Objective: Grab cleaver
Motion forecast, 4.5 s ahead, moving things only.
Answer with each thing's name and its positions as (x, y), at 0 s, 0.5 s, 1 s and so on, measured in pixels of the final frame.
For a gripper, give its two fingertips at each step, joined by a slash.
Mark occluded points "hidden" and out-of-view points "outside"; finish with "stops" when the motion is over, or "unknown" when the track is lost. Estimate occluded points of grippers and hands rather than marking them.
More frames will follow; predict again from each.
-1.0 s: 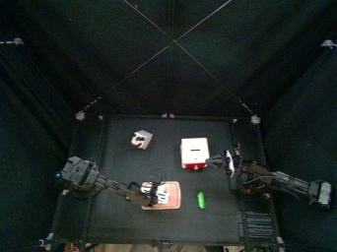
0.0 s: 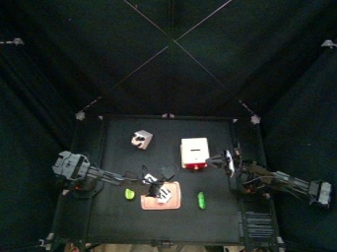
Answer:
robot's left gripper: (160, 183)/(168, 193) (152, 166)/(162, 174) (133, 144)/(144, 150) (130, 136)/(140, 141) (127, 135)/(138, 139) (130, 134)/(140, 138) (131, 133)/(139, 136) (133, 133)/(141, 135) (133, 132)/(140, 134) (135, 132)/(139, 133)

